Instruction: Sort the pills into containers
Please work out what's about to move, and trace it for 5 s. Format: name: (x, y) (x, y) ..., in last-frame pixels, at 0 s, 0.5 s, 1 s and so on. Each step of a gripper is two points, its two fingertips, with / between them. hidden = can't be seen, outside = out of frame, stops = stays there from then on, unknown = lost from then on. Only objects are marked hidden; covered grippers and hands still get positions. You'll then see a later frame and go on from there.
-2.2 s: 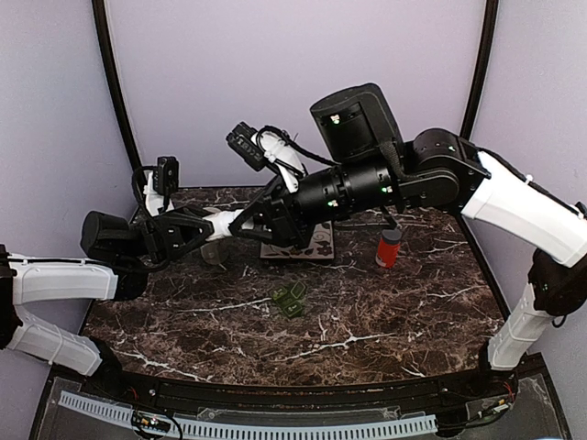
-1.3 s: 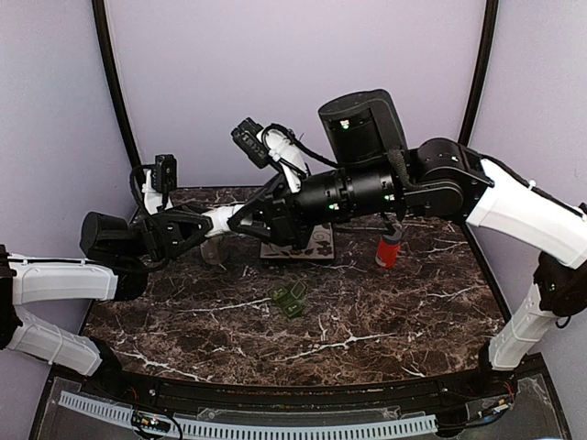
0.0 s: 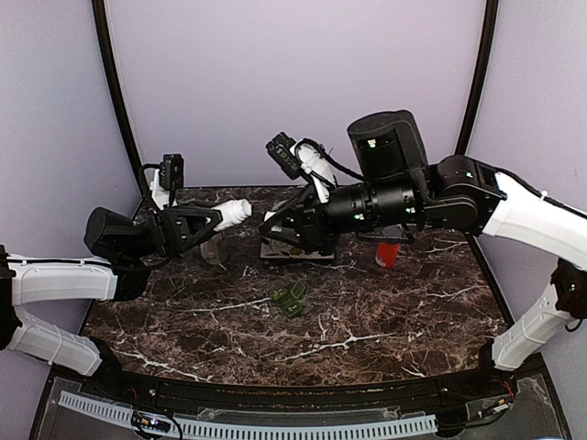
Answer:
white pill bottle: (231, 214) (227, 211) (224, 216) (218, 213) (218, 213) (219, 213) (224, 219) (234, 227) (235, 223) stops
white bottle cap: (272, 221) (317, 247) hidden hidden hidden hidden hidden (294, 195) (271, 204) (259, 205) (254, 211)
robot's left gripper: (230, 212)/(221, 216) (226, 209)/(216, 213) (222, 215)/(213, 220) (218, 211)/(208, 216) (217, 211)/(208, 216) (217, 212)/(208, 216) (223, 217)/(215, 221) (233, 226)/(225, 229) (234, 222)/(226, 225) (235, 218)/(226, 221) (235, 217)/(226, 220)
robot's right gripper: (262, 228)/(270, 219) (310, 256)/(319, 250) (333, 293)/(340, 289) (334, 304)/(345, 298) (332, 305)/(346, 297) (335, 303)/(344, 298) (323, 261)/(332, 257) (288, 198)/(297, 195) (265, 212)/(274, 207) (254, 211)/(263, 207) (249, 216)/(257, 213)

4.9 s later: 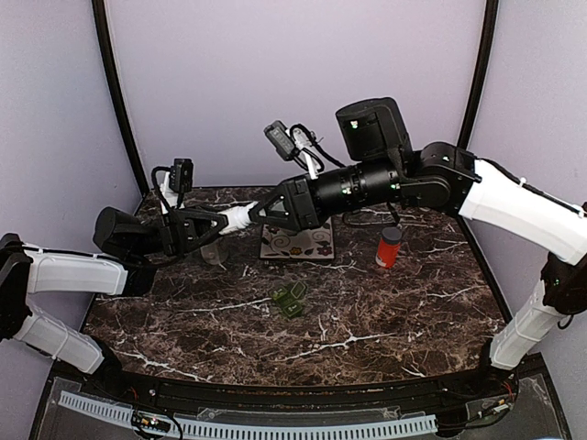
white bottle cap: (254, 211) (251, 209) (250, 209) (250, 210) (250, 211) (250, 212) (250, 213) (249, 212) (249, 205) (251, 204) (244, 203)
robot's right gripper: (250, 216)/(258, 213) (246, 215)/(254, 211) (245, 215)/(253, 211) (247, 215)/(255, 211) (246, 215)/(253, 212) (245, 215)/(252, 211) (246, 220)/(252, 214) (244, 219)/(251, 215) (244, 210)/(251, 209) (247, 205)/(254, 209) (242, 207)/(249, 215)

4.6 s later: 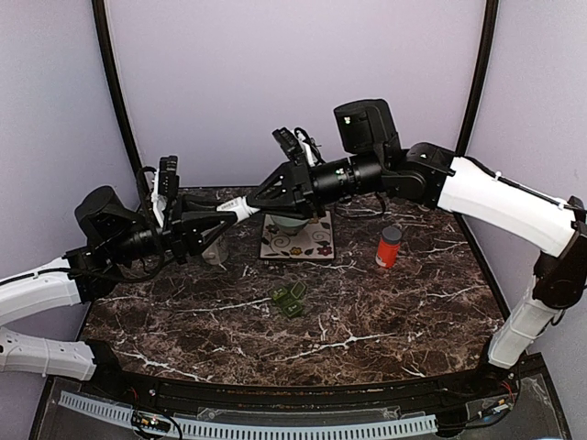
white pill bottle: (235, 211) (227, 210) (220, 209) (230, 206) (248, 202) (264, 199) (264, 201) (264, 203) (262, 199) (256, 184) (254, 183)
white bottle cap: (251, 204) (242, 203) (233, 202) (243, 200) (262, 197) (279, 195) (280, 198) (280, 200) (277, 194) (272, 178) (269, 177)
robot's left gripper: (235, 208)/(236, 218) (226, 214)/(231, 224) (218, 213)/(223, 223) (203, 200)/(208, 208) (230, 189)/(230, 193) (263, 200)/(256, 200) (265, 203)/(255, 202) (266, 204)/(257, 203) (266, 200)/(257, 200) (256, 182)/(250, 186) (251, 183)/(254, 192)
robot's right gripper: (247, 204)/(254, 209) (241, 207)/(248, 215) (237, 204)/(248, 217) (257, 189)/(271, 199) (295, 206)/(306, 198) (293, 206)/(302, 190) (283, 206)/(292, 190) (275, 206)/(282, 192) (273, 196)/(278, 188) (263, 173)/(269, 173) (259, 173)/(264, 180)

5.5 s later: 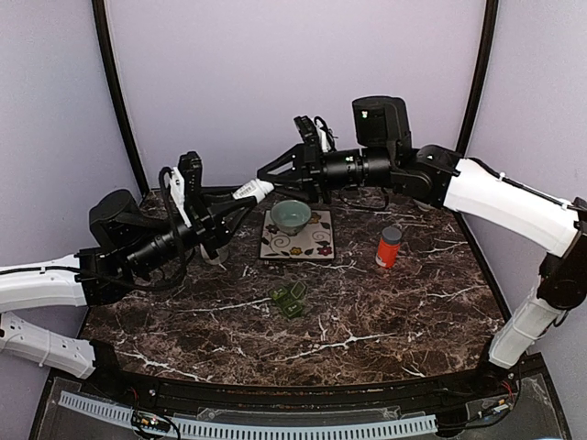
white pill bottle: (251, 192) (268, 212) (273, 210) (274, 208) (273, 209) (272, 212) (268, 208) (264, 204) (269, 213) (275, 222) (317, 232)
white bottle cap: (265, 186) (283, 207) (287, 207) (289, 205) (289, 206) (287, 210) (283, 206) (279, 200) (284, 206) (288, 212) (303, 212)
robot's left gripper: (249, 192)/(256, 202) (255, 201)/(260, 211) (259, 201)/(259, 205) (274, 208)/(268, 207) (273, 208)/(266, 208) (274, 212)/(266, 212) (271, 208)/(263, 209) (264, 198)/(263, 206) (260, 203)/(264, 214) (254, 199)/(267, 226) (243, 210)/(259, 234)
robot's right gripper: (258, 179)/(263, 187) (270, 176)/(281, 188) (295, 179)/(306, 178) (297, 208)/(308, 198) (287, 221)/(297, 209) (280, 218)/(285, 212) (274, 214)/(281, 210) (270, 197)/(275, 200) (266, 198)/(271, 203) (271, 215)/(279, 219) (323, 221)/(333, 221)

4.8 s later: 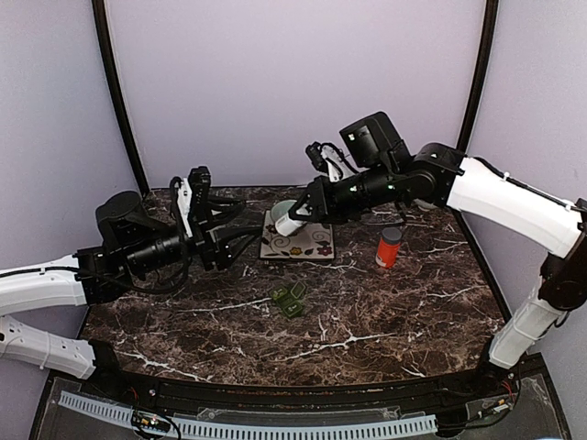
white pill bottle: (292, 221) (361, 252) (398, 257) (398, 239) (396, 225) stops
robot's right gripper: (292, 214)/(301, 215) (365, 249)/(375, 247) (397, 256)/(407, 254) (396, 221)/(406, 220) (394, 222)/(404, 221) (392, 222)/(402, 221) (391, 222)/(400, 220) stops

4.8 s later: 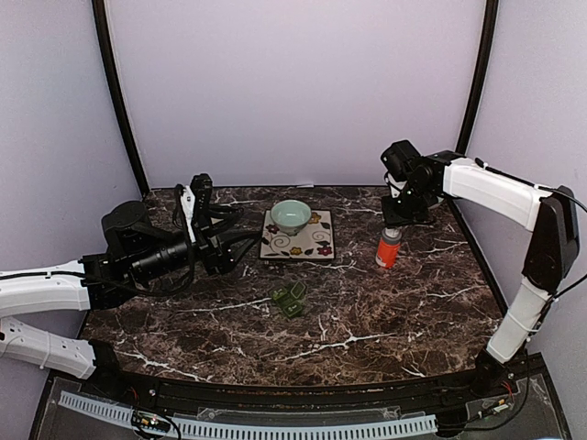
robot's left gripper: (243, 211)/(260, 233) (244, 213)/(262, 235) (238, 224)/(256, 239) (235, 273)/(252, 284) (242, 301)/(254, 306) (260, 306)/(270, 310) (263, 310)/(274, 313) (263, 309)/(273, 312) stops
robot's right gripper: (387, 224)/(403, 222) (389, 213)/(407, 212) (365, 202)/(386, 200) (337, 250)/(352, 248) (318, 276)/(333, 275) (312, 284)/(326, 283) (303, 283)/(316, 282) (298, 285)/(312, 284) (289, 288)/(303, 286) (286, 298)/(299, 296) (282, 302)/(295, 300)

